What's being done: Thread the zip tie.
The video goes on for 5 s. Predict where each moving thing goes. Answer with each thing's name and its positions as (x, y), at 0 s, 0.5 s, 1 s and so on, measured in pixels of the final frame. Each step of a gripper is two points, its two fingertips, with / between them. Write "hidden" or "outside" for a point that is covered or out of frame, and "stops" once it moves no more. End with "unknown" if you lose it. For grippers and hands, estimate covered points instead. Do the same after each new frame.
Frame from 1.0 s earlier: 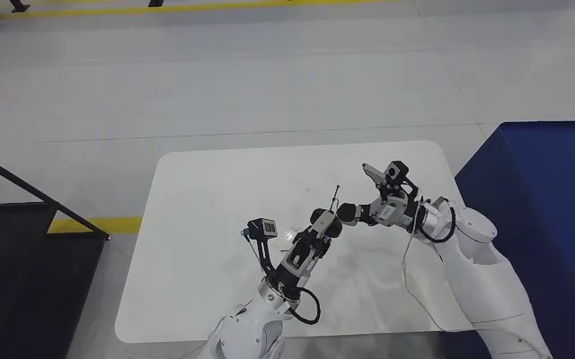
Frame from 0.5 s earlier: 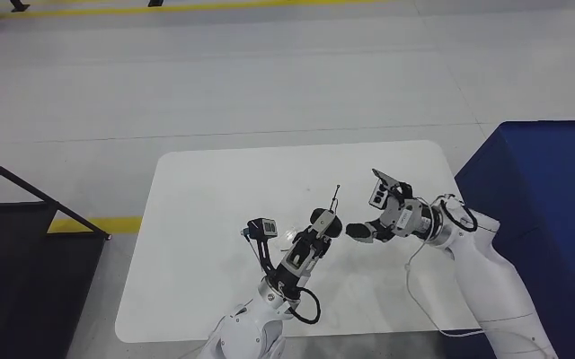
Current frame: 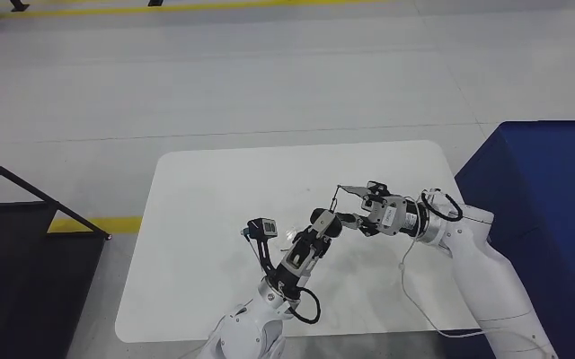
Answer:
black zip tie: (333, 204) (337, 208) (335, 209) (334, 214) (334, 216) (337, 213) (340, 209) (341, 202) (341, 196) (341, 200) (323, 203)
robot's left gripper: (333, 209)/(333, 209) (336, 214)/(336, 214) (333, 215)/(333, 215) (336, 219)/(336, 219) (337, 221)/(337, 221) (346, 231)/(346, 231) (340, 226)/(341, 226) (337, 229)/(337, 229) (332, 230)/(332, 230) (262, 188)/(262, 188) (273, 196)/(238, 193)
robot's right gripper: (342, 184)/(333, 218) (341, 183)/(333, 211) (333, 197)/(328, 215) (333, 199)/(330, 209) (330, 202)/(330, 203) (333, 196)/(333, 196) (342, 186)/(341, 186) (348, 180)/(348, 180) (353, 176)/(353, 176) (352, 181)/(352, 181) (336, 186)/(336, 186)

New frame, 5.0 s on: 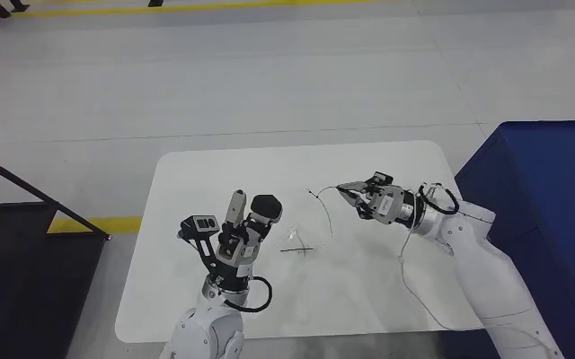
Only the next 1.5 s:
black zip tie: (323, 203) (301, 237) (299, 239) (297, 242)
robot's right gripper: (336, 186)/(336, 186) (308, 220)/(308, 220) (320, 174)/(312, 220) (402, 141)/(352, 181)

